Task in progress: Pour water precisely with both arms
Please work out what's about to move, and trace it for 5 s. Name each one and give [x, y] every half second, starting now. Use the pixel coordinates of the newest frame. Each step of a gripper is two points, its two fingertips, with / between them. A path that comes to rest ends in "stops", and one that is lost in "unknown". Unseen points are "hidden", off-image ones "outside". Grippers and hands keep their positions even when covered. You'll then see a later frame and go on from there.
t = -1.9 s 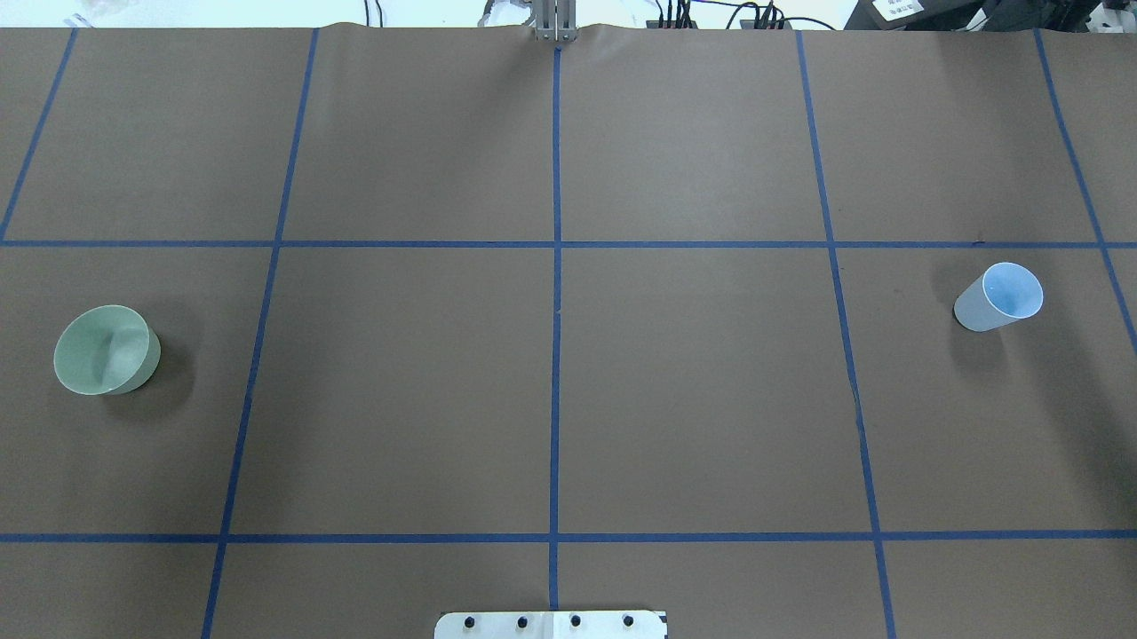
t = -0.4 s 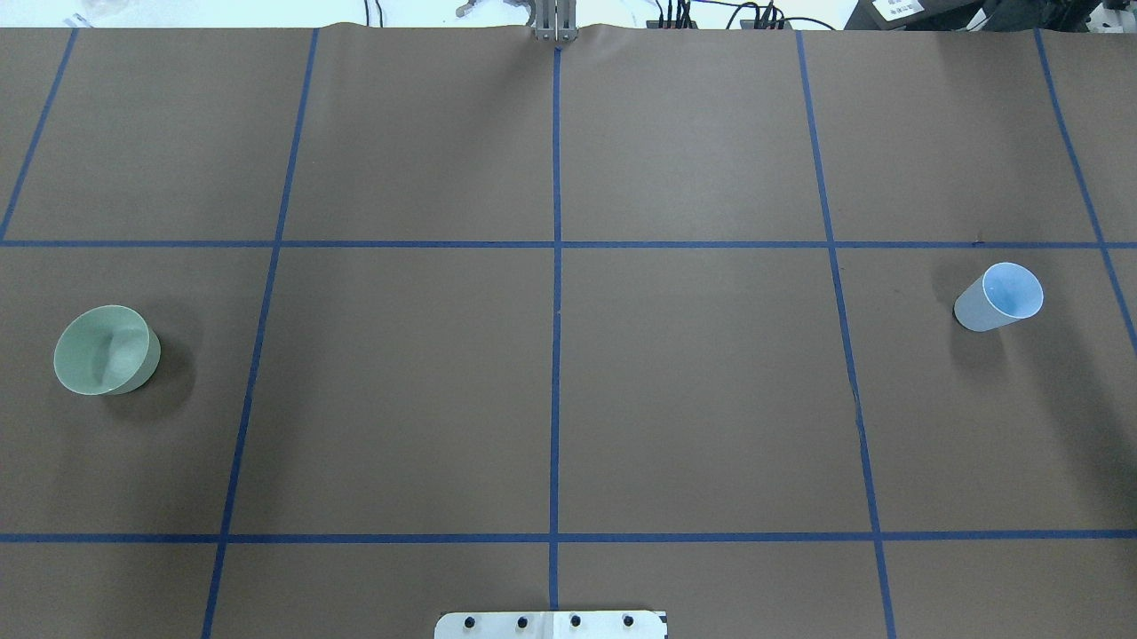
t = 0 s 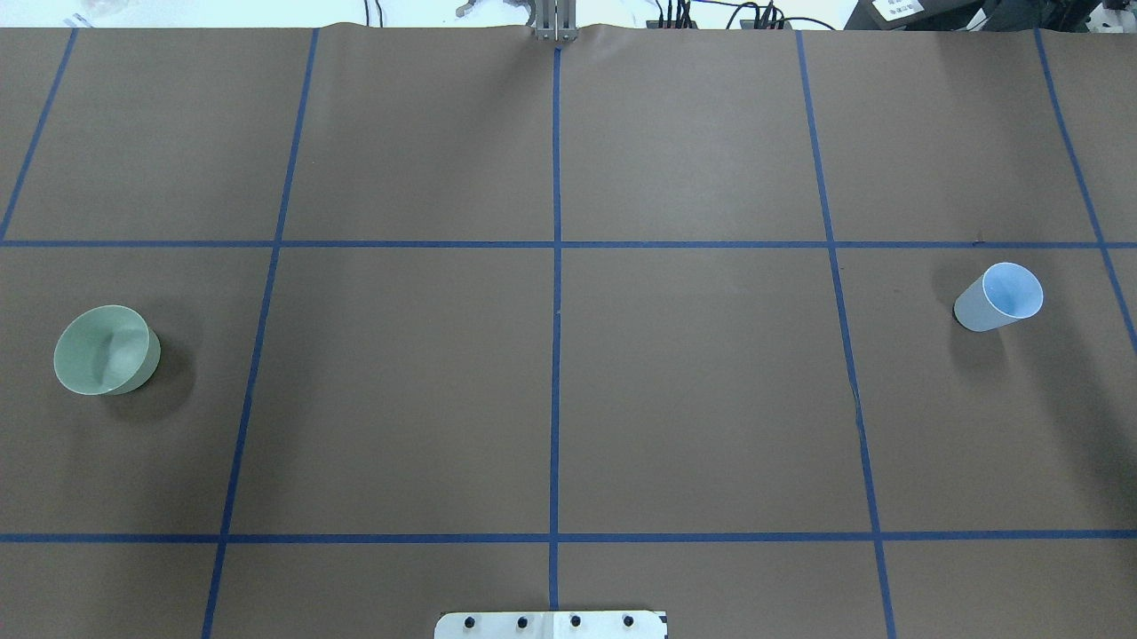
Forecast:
pale green bowl: [107, 350] [107, 350] [107, 350] [107, 350] [115, 345] [174, 320] [336, 323] [497, 326] [555, 344] stops
robot's left gripper: outside outside outside/[56, 326] [29, 331]/[87, 335] [60, 341]/[86, 343] [124, 313]/[126, 313] [278, 284]/[279, 284] [443, 318]/[444, 318] [511, 348]/[512, 348] stops

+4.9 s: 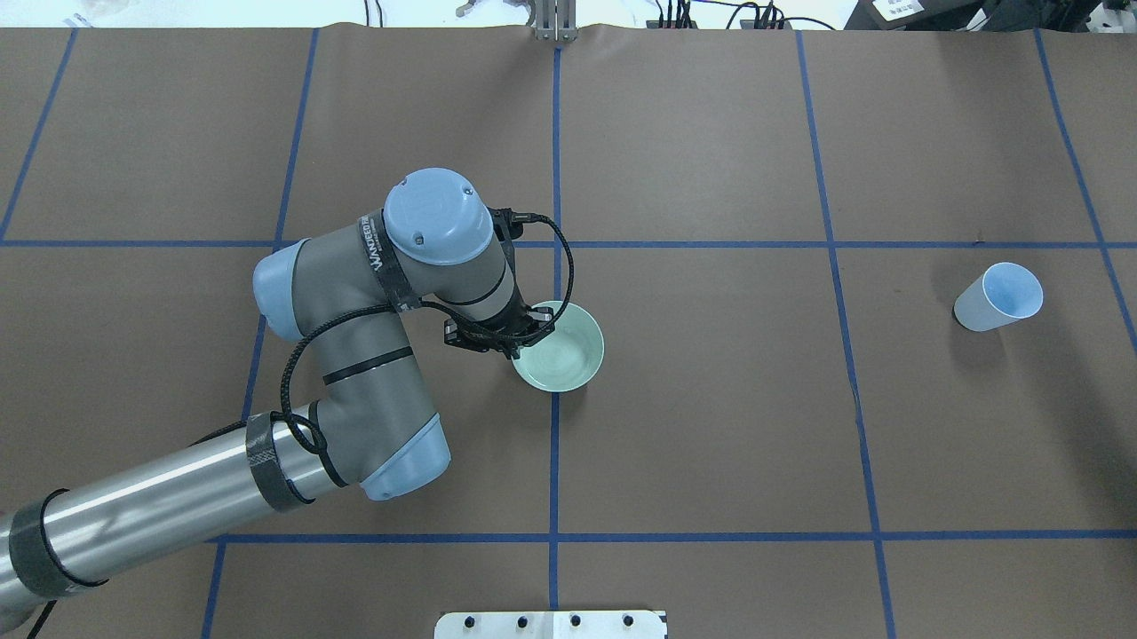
robot's left gripper: [509, 348]/[510, 347] [490, 338]/[527, 333] [405, 297]/[475, 284] [330, 300]/[400, 285] [290, 294]/[360, 279] [212, 280]/[284, 276] [202, 279]/[274, 276] stops
robot's right gripper: outside outside outside outside outside [1094, 337]/[1130, 300] [1055, 343]/[1091, 308] [1025, 342]/[1062, 307] [997, 330]/[1036, 296] [983, 320]/[1023, 286] [972, 319]/[1011, 288]

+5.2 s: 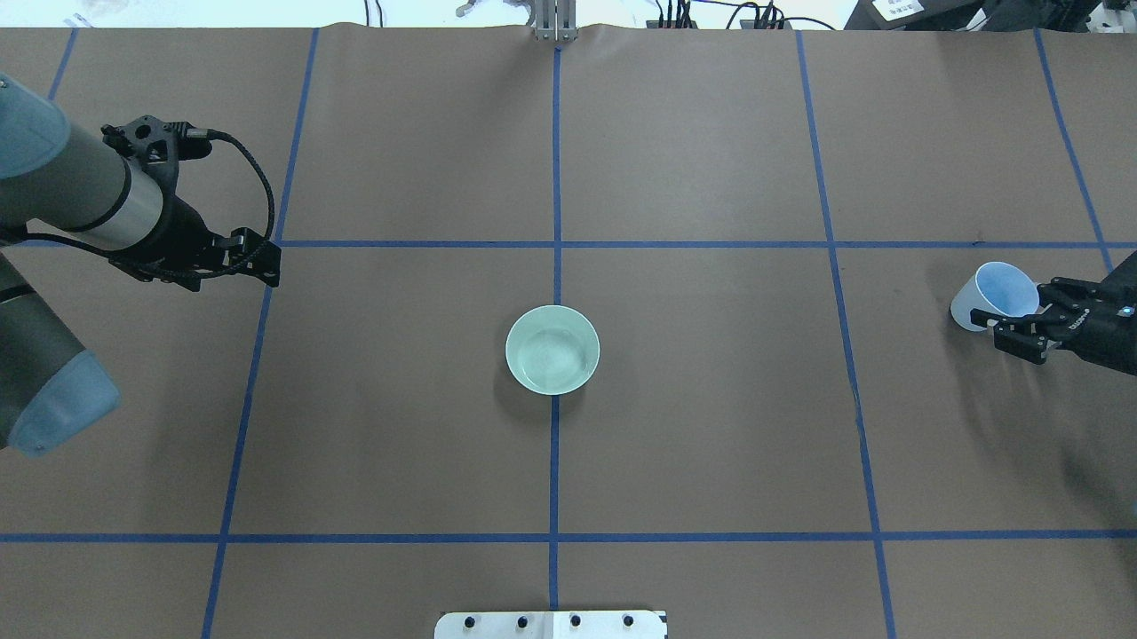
light blue cup: [995, 296] [969, 278] [903, 238] [811, 259] [702, 292] [622, 318] [609, 316] hidden hidden hidden [619, 324]
robot's left gripper: [200, 280]/[272, 277] [193, 284]/[265, 281] [185, 289]/[257, 286] [179, 286]/[251, 286] [176, 285]/[247, 286] stops
robot's right gripper: [971, 315]/[1002, 289] [949, 298]/[979, 271] [876, 254]/[910, 228] [780, 279]/[817, 249] [684, 320]/[722, 286] [618, 351]/[656, 313] [608, 356]/[644, 314] [601, 357]/[632, 312] [590, 348]/[614, 299] [597, 352]/[615, 301] [609, 356]/[622, 304]

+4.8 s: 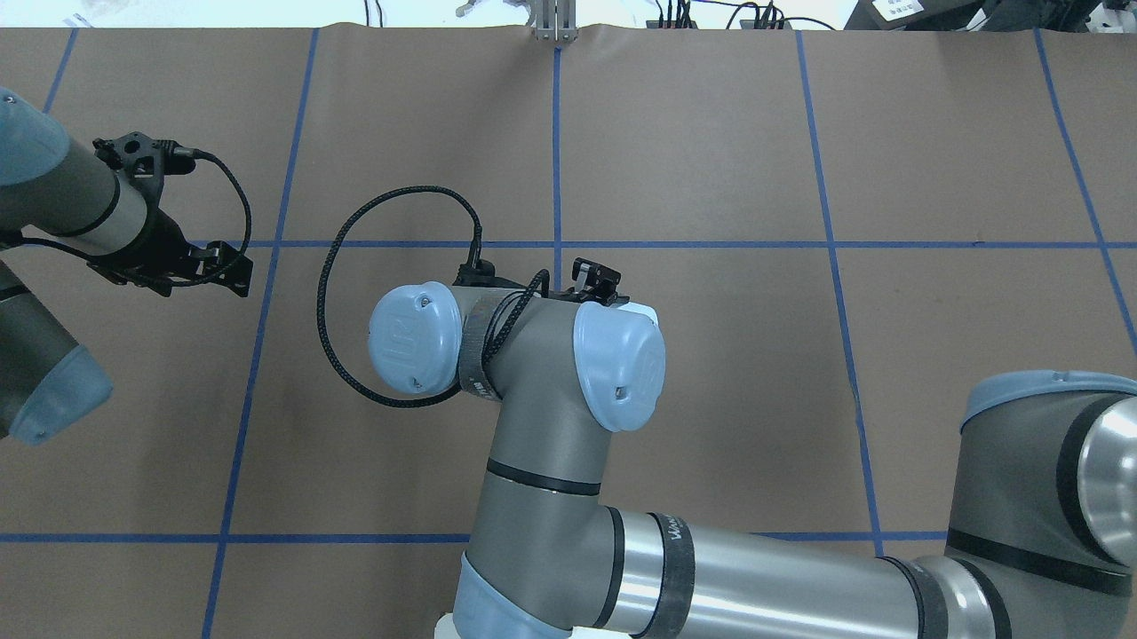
light blue cup: [622, 323] [614, 325] [605, 327] [615, 320] [681, 294] [810, 270] [923, 278] [990, 286] [998, 294] [1007, 302] [1011, 303]
robot's right gripper: [605, 355]/[620, 303] [613, 357]/[624, 303] [584, 355]/[603, 305] [591, 356]/[624, 312] [669, 328]/[716, 293] [788, 301]/[836, 272] [906, 304]/[945, 282] [1002, 296]/[1037, 277] [1002, 297]/[1034, 275] [983, 318]/[1013, 294] [989, 318]/[1020, 295]

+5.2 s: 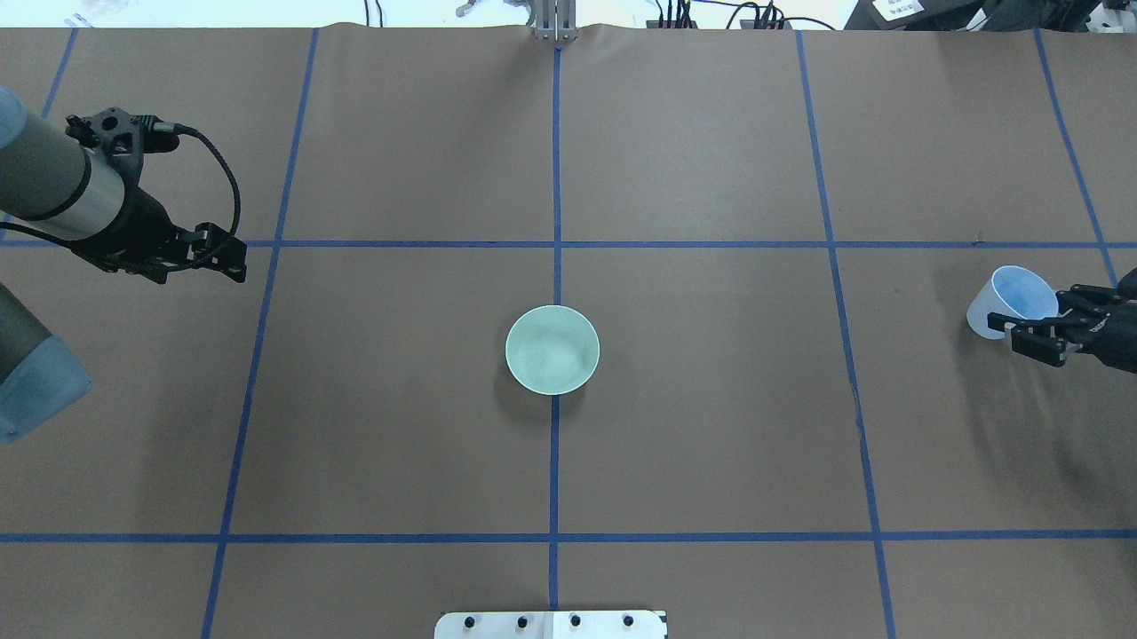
robot's left gripper: [167, 273]/[239, 273] [166, 273]/[239, 273] [166, 273]/[238, 273] [166, 273]/[239, 273] [168, 273]/[240, 272] [184, 271]/[257, 266] [321, 295]/[392, 283] [445, 321]/[513, 308] [477, 343]/[541, 333] [485, 350]/[541, 341] [514, 345]/[515, 345]
robot's right gripper: [988, 319]/[1020, 297] [986, 325]/[1021, 300] [984, 329]/[1021, 302] [990, 335]/[1032, 304] [1043, 367]/[1083, 334] [1071, 359]/[1114, 331] [1111, 290]/outside [1119, 237]/outside outside outside outside

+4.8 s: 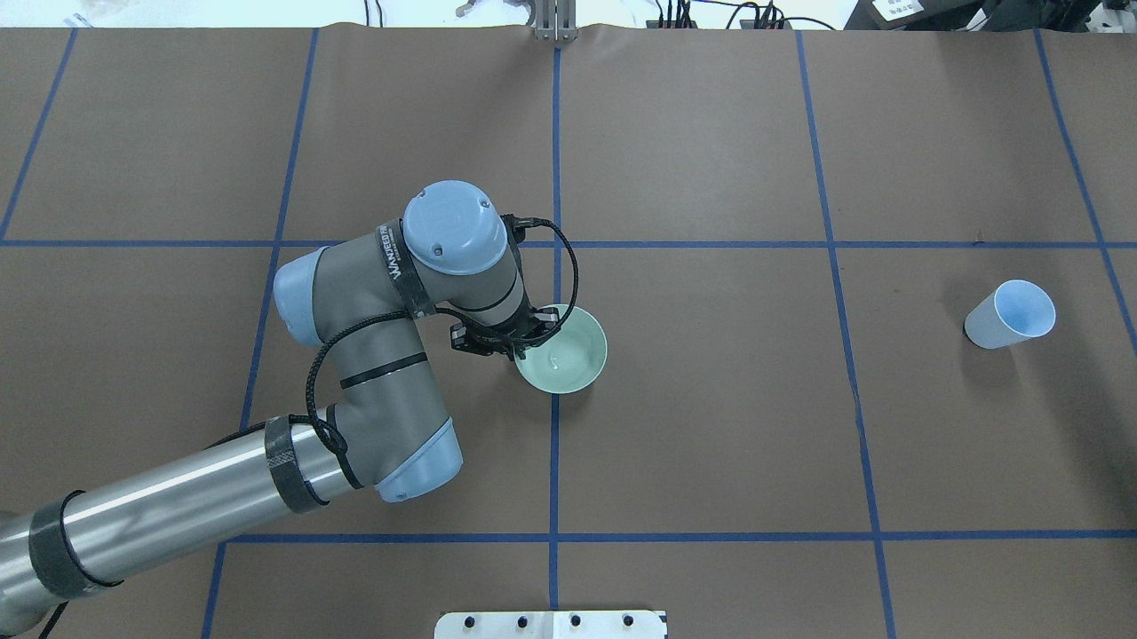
pale green bowl: [561, 348] [558, 330] [391, 306] [243, 306] [126, 328] [90, 331] stops
robot's left gripper: [505, 349]/[524, 346] [497, 328]/[499, 328] [344, 305]/[345, 305] [152, 298]/[153, 298] [67, 323]/[68, 323] [45, 325]/[46, 325] [35, 323]/[55, 324] outside/[16, 275] outside outside outside

